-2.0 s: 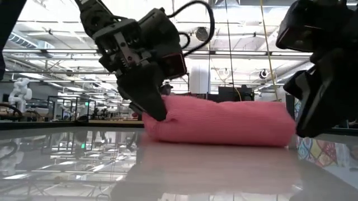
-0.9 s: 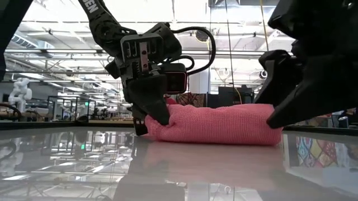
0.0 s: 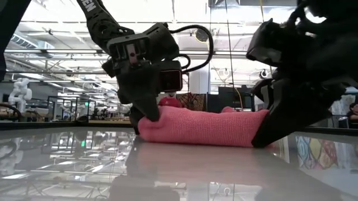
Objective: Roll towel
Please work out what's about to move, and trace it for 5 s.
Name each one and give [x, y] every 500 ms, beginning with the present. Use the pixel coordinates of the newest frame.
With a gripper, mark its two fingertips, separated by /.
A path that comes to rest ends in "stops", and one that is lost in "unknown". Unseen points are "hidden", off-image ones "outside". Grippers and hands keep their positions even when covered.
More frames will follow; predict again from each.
pink towel: [206, 127] [197, 127] [199, 129] [197, 126] [192, 122] [190, 122] [189, 125] [185, 127] [182, 125] [183, 124] [181, 122]
robot's left gripper: [160, 134]/[156, 117] [167, 97]/[148, 92] [157, 133]/[133, 143] [152, 137]/[150, 137] [144, 119]/[143, 118] [141, 134]/[141, 133] [141, 140]/[141, 139] [136, 137]/[135, 135] [148, 125]/[142, 109] [157, 93]/[140, 85] [154, 98]/[135, 104]
robot's right gripper: [258, 153]/[257, 152] [256, 157]/[255, 157] [251, 153]/[250, 153] [249, 142]/[247, 144] [265, 112]/[250, 116] [246, 100]/[235, 94] [245, 119]/[231, 109] [239, 143]/[229, 130] [234, 145]/[233, 145] [240, 140]/[240, 140] [224, 119]/[224, 119]

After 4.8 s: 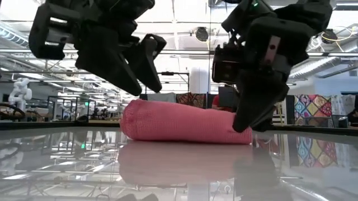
pink towel: [185, 123] [175, 121] [179, 121] [173, 121] [168, 121] [171, 122] [182, 126] [195, 128] [200, 129] [199, 128] [197, 131]
robot's left gripper: [159, 89]/[140, 92] [143, 120]/[125, 129] [151, 137]/[140, 141] [133, 138]/[130, 137] [121, 136]/[118, 134] [135, 127]/[132, 125] [148, 128]/[142, 124] [160, 127]/[151, 119] [165, 121]/[159, 113] [181, 94]/[177, 84] [184, 119]/[177, 115]
robot's right gripper: [235, 131]/[235, 132] [216, 110]/[216, 111] [214, 101]/[214, 103] [233, 109]/[230, 132] [223, 63]/[216, 79] [208, 97]/[207, 102] [230, 118]/[229, 118] [247, 148]/[246, 148] [248, 151]/[248, 152] [248, 152]/[247, 153] [244, 152]/[244, 152]

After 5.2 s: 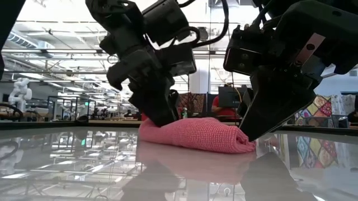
robot's left gripper: [180, 140]/[174, 139] [183, 101]/[177, 95] [157, 33]/[153, 26] [116, 40]/[115, 33] [96, 71]/[97, 63] [88, 81]/[90, 72] stops
robot's right gripper: [243, 152]/[243, 152] [239, 102]/[235, 109] outside/[251, 2] [301, 2]/[294, 11] [298, 27]/[295, 34] [288, 63]/[287, 70] [285, 68]/[286, 75] stops

